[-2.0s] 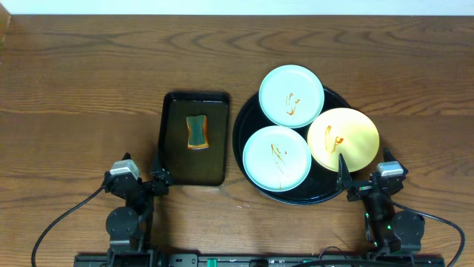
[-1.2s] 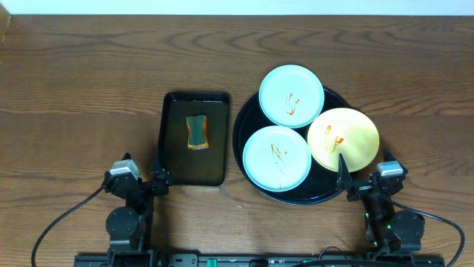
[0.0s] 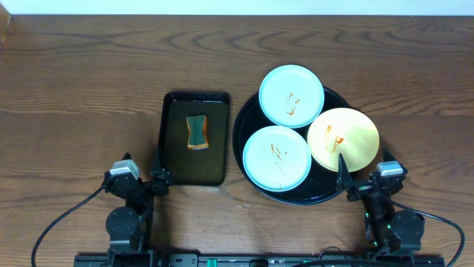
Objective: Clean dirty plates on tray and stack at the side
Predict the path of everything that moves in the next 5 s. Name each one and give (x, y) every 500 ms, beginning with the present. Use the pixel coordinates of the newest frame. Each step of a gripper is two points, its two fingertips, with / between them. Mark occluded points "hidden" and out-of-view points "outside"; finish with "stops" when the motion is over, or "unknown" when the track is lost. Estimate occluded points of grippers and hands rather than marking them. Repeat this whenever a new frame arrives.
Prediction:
robot's left gripper: (129, 155)/(158, 150) (129, 155)/(158, 150) (129, 155)/(158, 150) (130, 156)/(159, 151) (133, 158)/(161, 152) (134, 145)/(163, 138) (146, 128)/(177, 124) (157, 101)/(186, 98) (183, 120)/(209, 119) (194, 134)/(205, 133) (191, 134)/(208, 133)
robot's right gripper: (341, 155)/(382, 150) (341, 155)/(382, 150) (341, 155)/(382, 150) (342, 154)/(382, 150) (337, 158)/(375, 154) (323, 149)/(355, 147) (299, 162)/(330, 157) (297, 160)/(321, 160) (297, 167)/(319, 172) stops

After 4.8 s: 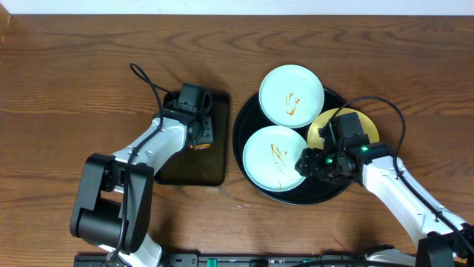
green and orange sponge: (199, 133) (200, 132) (201, 131) (202, 122) (196, 94) (188, 77) (185, 68) (192, 86) (208, 126) (219, 132) (230, 119)
robot's left gripper: (191, 134)/(208, 133) (193, 132)/(207, 131) (196, 132)/(197, 132) (200, 120)/(201, 120) (195, 92)/(197, 92) (185, 78)/(187, 78) (182, 68)/(183, 68) (188, 82)/(189, 82) (207, 128)/(208, 128) (226, 128)/(228, 128) (230, 117)/(231, 117)

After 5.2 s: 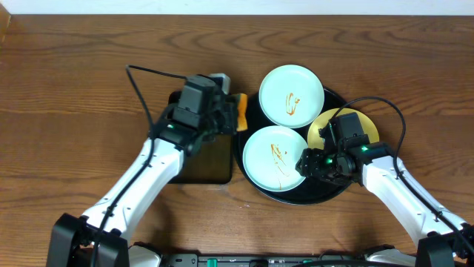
green and orange sponge: (235, 112) (276, 150) (285, 167) (288, 167) (265, 156) (246, 148) (224, 138) (206, 131) (200, 129) stops
light blue plate: (277, 158) (276, 159) (273, 165) (270, 165) (269, 168) (270, 169) (277, 158) (291, 146) (299, 140) (291, 135) (294, 136)
robot's left gripper: (236, 112)/(238, 112) (277, 150)/(278, 151) (290, 166)/(292, 167) (286, 167)/(288, 168) (257, 149)/(259, 149) (244, 151)/(245, 152) (225, 137)/(226, 137) (197, 127)/(198, 127) stops
robot's right gripper: (297, 167)/(320, 173) (299, 172)/(311, 175) (302, 175)/(302, 175) (300, 175)/(300, 175) (300, 174)/(300, 174) (301, 174)/(301, 174) (309, 158)/(309, 158) (325, 144)/(325, 144) (336, 135)/(336, 135) (319, 123)/(319, 123) (323, 128)/(323, 128)

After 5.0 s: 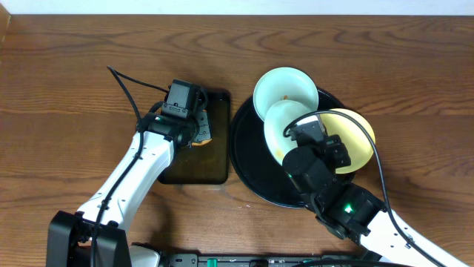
green and orange sponge: (200, 129) (214, 128) (219, 131) (225, 134) (228, 136) (226, 137) (226, 137) (226, 137) (226, 137) (226, 137) (255, 150)
light blue plate: (294, 136) (268, 171) (302, 154) (335, 136) (374, 125) (408, 136) (407, 140) stops
yellow plate: (339, 141) (339, 141) (339, 141) (339, 141) (339, 141) (339, 141) (339, 141) (335, 143) (323, 147) (312, 151) (300, 156)
robot's left gripper: (196, 127)/(198, 127) (214, 128)/(216, 128) (242, 142)/(243, 142) (231, 136)/(232, 136) (227, 135)/(228, 135) (225, 136)/(227, 136) (225, 136)/(226, 136) (225, 136)/(226, 136) (225, 136)/(226, 136) (225, 136)/(226, 136) (257, 138)/(259, 138)
robot's right gripper: (323, 128)/(323, 128) (302, 166)/(302, 166) (299, 172)/(299, 172) (341, 145)/(341, 145) (414, 143)/(414, 143) (450, 164)/(450, 164) (419, 145)/(428, 154) (374, 137)/(384, 143) (370, 146)/(370, 146) (341, 158)/(341, 158) (321, 161)/(321, 161)

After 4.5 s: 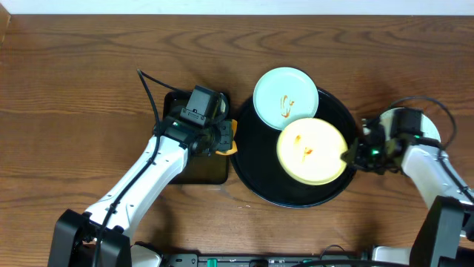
green and orange sponge: (226, 137) (255, 150) (284, 162) (276, 158) (276, 150) (284, 154) (292, 159) (294, 161) (279, 150) (264, 139) (242, 135)
yellow plate: (312, 151) (300, 156) (287, 160) (287, 160) (287, 161) (287, 161) (287, 162) (287, 162) (287, 162) (286, 164) (294, 154)
robot's left gripper: (225, 136)/(226, 136) (257, 138)/(259, 138) (282, 163)/(283, 164) (269, 154)/(270, 155) (273, 138)/(275, 139) (288, 155)/(289, 156) (290, 161)/(291, 161) (293, 163)/(294, 164) (278, 151)/(279, 152) (259, 144)/(261, 145) (221, 133)/(222, 133)
robot's right gripper: (341, 158)/(341, 158) (321, 161)/(321, 161) (318, 163)/(318, 163) (318, 165)/(318, 165) (319, 166)/(319, 166) (319, 167)/(319, 167) (319, 167)/(319, 167) (319, 168)/(319, 168) (319, 169)/(319, 169) (319, 170)/(319, 170) (319, 160)/(319, 160)

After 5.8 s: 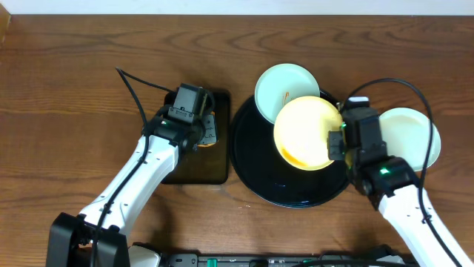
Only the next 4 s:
yellow plate: (310, 133) (316, 125) (323, 116) (334, 122) (392, 125) (403, 136) stops
light blue plate: (287, 95) (287, 95) (287, 95) (287, 95) (287, 95) (287, 95) (287, 95) (287, 95) (285, 107)
robot's right gripper: (345, 129)/(345, 129) (343, 119)/(343, 119) (349, 108)/(349, 108) (370, 118)/(370, 118) (432, 140)/(432, 140) (435, 147)/(442, 155) (369, 109)/(385, 117) (313, 104)/(328, 105) (314, 110)/(315, 110)

